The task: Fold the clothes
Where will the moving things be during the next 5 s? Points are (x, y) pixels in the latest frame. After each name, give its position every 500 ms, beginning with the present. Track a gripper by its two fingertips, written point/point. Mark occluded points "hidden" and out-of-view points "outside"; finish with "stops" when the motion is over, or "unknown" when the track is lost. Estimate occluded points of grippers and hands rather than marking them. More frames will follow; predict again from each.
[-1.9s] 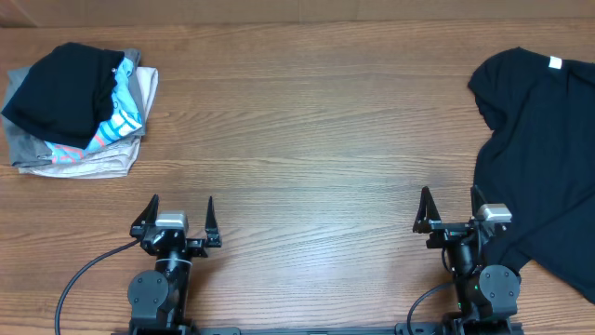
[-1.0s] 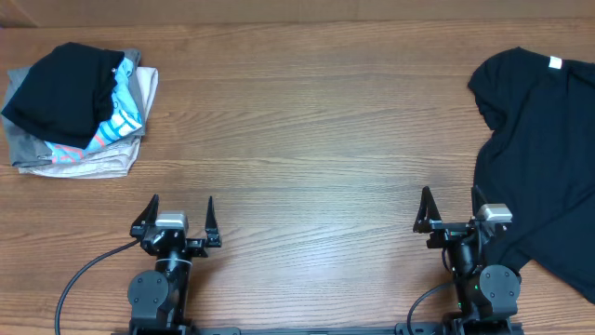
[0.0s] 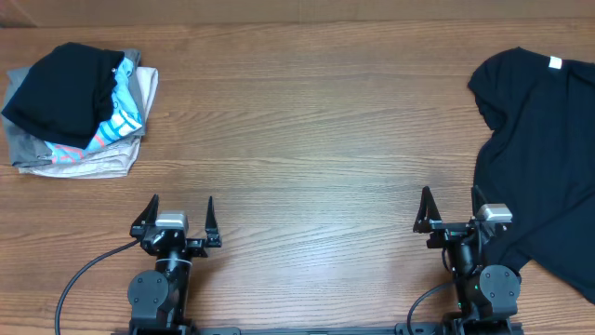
robot's right gripper: (422, 190)/(470, 188) (422, 190)/(470, 188) (422, 190)/(469, 188) (422, 190)/(469, 188) (420, 191)/(467, 188) (419, 191)/(461, 189) (438, 186)/(485, 183) (451, 123)/(507, 129) (459, 69)/(499, 82) (493, 100)/(493, 100) (489, 103)/(489, 103)

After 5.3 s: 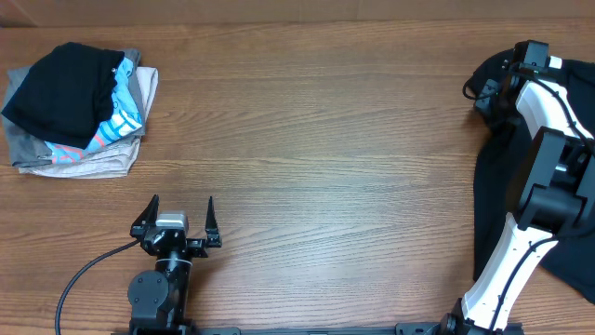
black t-shirt: (549, 166) (546, 167) (453, 165) (398, 164) (398, 164) (398, 164) (396, 164) (376, 168) (362, 170) stops
robot's right gripper: (487, 110)/(488, 110) (449, 116)/(449, 116) (288, 151)/(288, 151) (233, 192)/(234, 191) (267, 141)/(267, 141) (256, 156)/(257, 156) (252, 163)/(253, 163) (223, 193)/(224, 193) (201, 214)/(202, 214) (227, 166)/(228, 165) (355, 130)/(355, 130)

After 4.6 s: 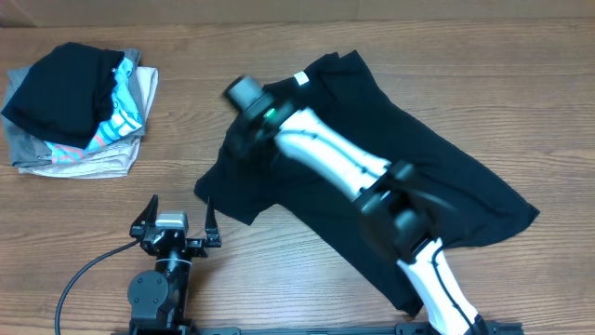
black t-shirt: (362, 170) (362, 170) (362, 170) (362, 170) (363, 169) (385, 164) (392, 162) stops
robot's right gripper: (249, 149)/(251, 149) (383, 130)/(383, 130) (469, 154)/(469, 154) (477, 181)/(477, 181) (486, 166)/(486, 166) (504, 125)/(504, 125) (508, 109)/(515, 113) (436, 59)/(447, 64) (362, 51)/(368, 51) (339, 57)/(359, 56) (372, 60)/(387, 59)

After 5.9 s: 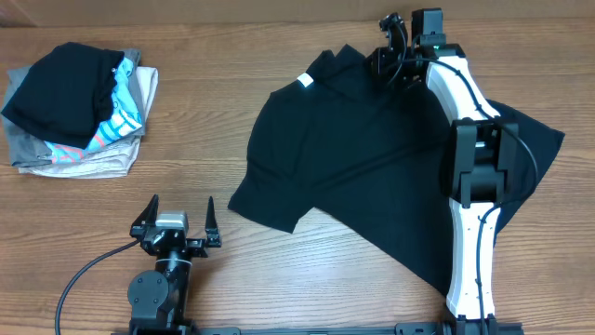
black t-shirt: (394, 162) (393, 166) (392, 166) (391, 167) (388, 172) stops
robot's right gripper: (364, 68)/(364, 68) (354, 105)/(355, 105) (356, 99)/(357, 99) (357, 96)/(357, 96) (335, 154)/(342, 153) (354, 111)/(366, 109) (405, 97)/(418, 99) (390, 110)/(401, 111) (377, 121)/(387, 122) (366, 127)/(375, 127) (374, 117)/(375, 117)

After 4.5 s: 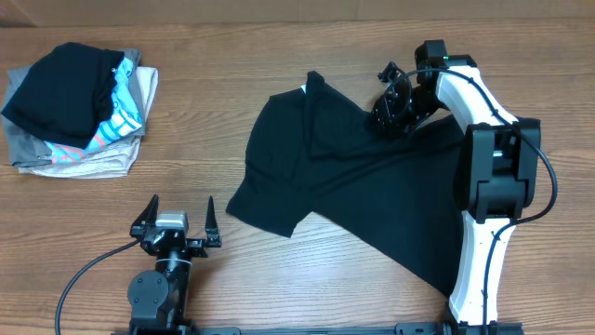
robot's right gripper: (366, 127)/(375, 127) (374, 117)/(375, 117) (371, 120)/(376, 120) (371, 114)/(371, 114) (407, 66)/(407, 66) (419, 64)/(419, 64) (406, 75)/(406, 75) (391, 95)/(391, 95) (384, 105)/(384, 105) (379, 97)/(379, 97) (357, 160)/(357, 160)

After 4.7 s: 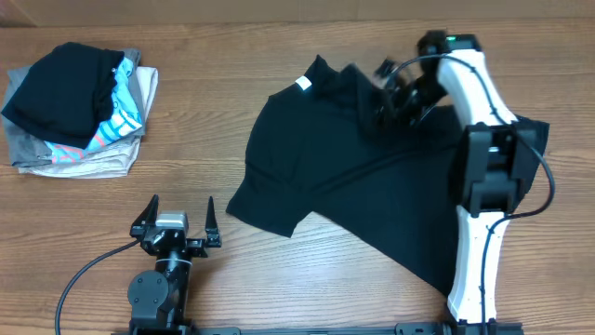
robot's right gripper: (369, 131)/(369, 131) (358, 155)/(363, 153) (363, 124)/(375, 121) (372, 123)/(387, 126) (364, 127)/(378, 132) (362, 129)/(378, 136) (359, 127)/(377, 135) (357, 127)/(372, 133) (362, 128)/(369, 131) (367, 127)/(368, 127) (380, 100)/(381, 100)

